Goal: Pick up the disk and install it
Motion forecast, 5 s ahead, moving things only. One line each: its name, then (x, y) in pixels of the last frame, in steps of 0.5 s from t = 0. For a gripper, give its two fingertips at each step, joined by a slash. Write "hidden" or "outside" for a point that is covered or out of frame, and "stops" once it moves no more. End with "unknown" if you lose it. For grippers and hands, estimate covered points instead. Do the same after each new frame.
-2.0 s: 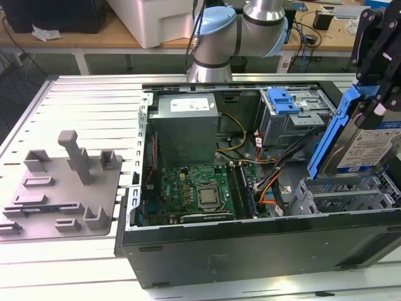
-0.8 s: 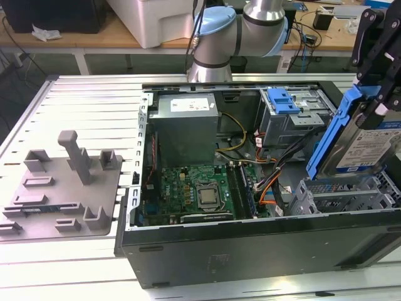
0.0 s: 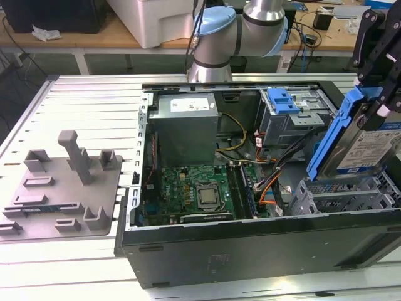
gripper: (353, 113)/(365, 128) (353, 113)/(365, 128) (354, 114)/(365, 129) (354, 114)/(366, 130) (354, 115)/(365, 130) (353, 116)/(365, 131) (353, 117)/(364, 132) (352, 118)/(363, 134) stops

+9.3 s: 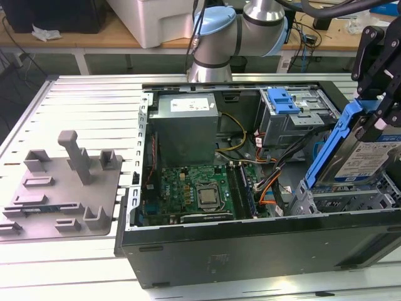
hard disk in blue caddy: (365, 146) (365, 147) (364, 147) (364, 148) (364, 148) (364, 149) (363, 150) (362, 151) (362, 152) stops
gripper: (353, 124)/(364, 139) (353, 124)/(364, 140) (353, 125)/(364, 140) (353, 125)/(364, 141) (352, 126)/(363, 142) (352, 127)/(363, 142) (352, 128)/(362, 143) (351, 129)/(362, 144) (350, 130)/(361, 145) (350, 131)/(360, 147) (349, 133)/(359, 148)

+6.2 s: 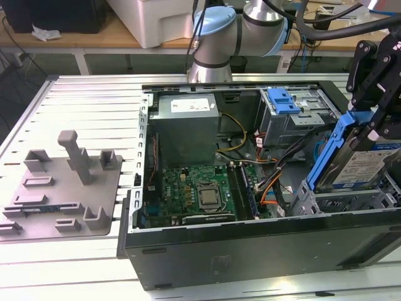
hard disk in blue caddy: (360, 156) (360, 154) (360, 155) (360, 155) (360, 156) (359, 158) (359, 159) (358, 161) (357, 163) (355, 165) (354, 167)
gripper: (348, 134)/(358, 149) (348, 132)/(358, 148) (348, 132)/(358, 148) (347, 133)/(358, 148) (347, 134)/(357, 149) (346, 135)/(356, 150) (346, 137)/(356, 152) (345, 138)/(355, 154) (345, 141)/(355, 156) (344, 143)/(354, 158) (343, 145)/(352, 160)

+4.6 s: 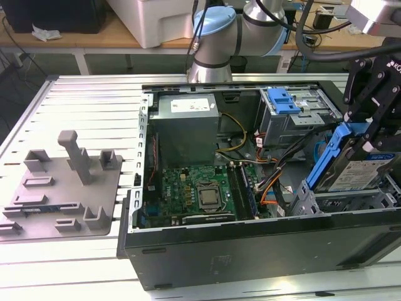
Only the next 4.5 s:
hard disk in blue caddy: (355, 165) (354, 167) (353, 170) (351, 172) (350, 174) (339, 189) (330, 200) stops
gripper: (344, 143)/(353, 158) (343, 145)/(352, 161) (342, 148)/(351, 163) (340, 150)/(349, 166) (339, 153)/(348, 168) (338, 153)/(347, 168) (337, 149)/(350, 172) stops

